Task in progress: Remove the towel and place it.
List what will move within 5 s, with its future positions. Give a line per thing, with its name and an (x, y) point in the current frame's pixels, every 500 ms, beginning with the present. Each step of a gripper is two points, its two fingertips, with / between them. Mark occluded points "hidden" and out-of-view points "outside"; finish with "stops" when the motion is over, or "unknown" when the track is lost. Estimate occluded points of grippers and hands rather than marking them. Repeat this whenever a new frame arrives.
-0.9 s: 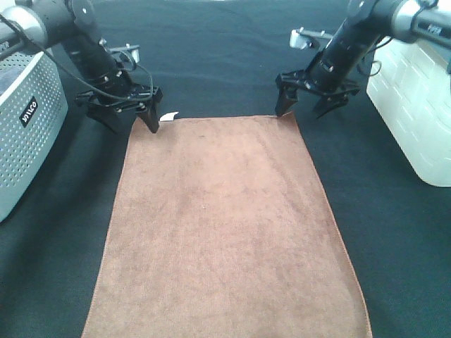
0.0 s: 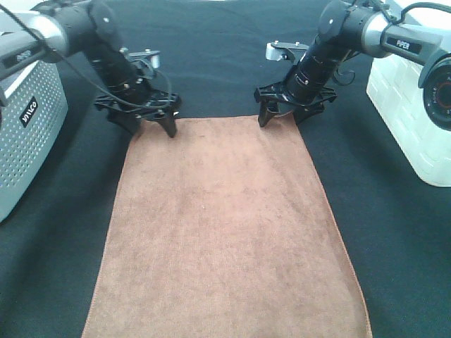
brown towel: (224, 248) (224, 248) (224, 248) (225, 241) (226, 230) (228, 215) (228, 217) (228, 221) stops
left gripper: (135, 135)/(173, 137) (144, 137)/(164, 138) (152, 139)/(156, 139) (157, 114)/(161, 114) (163, 84)/(167, 83) (167, 70)/(171, 68) (169, 76)/(173, 74) (170, 86)/(175, 84) (170, 86)/(177, 83) (165, 93)/(174, 89) (163, 106)/(173, 101)
right gripper: (262, 127)/(296, 125) (272, 128)/(289, 126) (280, 128)/(283, 127) (277, 105)/(280, 105) (275, 74)/(278, 75) (284, 55)/(287, 56) (284, 65)/(288, 66) (283, 77)/(287, 79) (280, 80)/(287, 81) (282, 80)/(289, 82) (283, 81)/(292, 83)

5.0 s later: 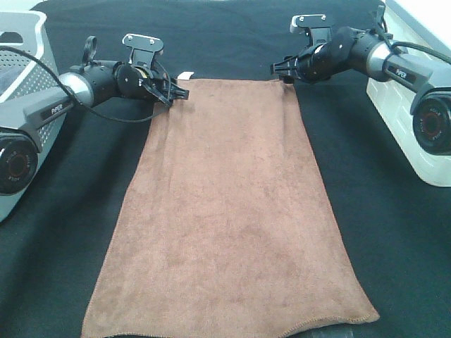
left gripper: (163, 106)/(173, 101) (157, 102)/(165, 99) (149, 73)/(157, 69) (141, 40)/(154, 43) outside outside outside outside outside outside outside
right gripper: (283, 81)/(292, 83) (287, 81)/(295, 84) (286, 66)/(298, 67) (290, 27)/(304, 23) outside outside outside outside outside outside outside

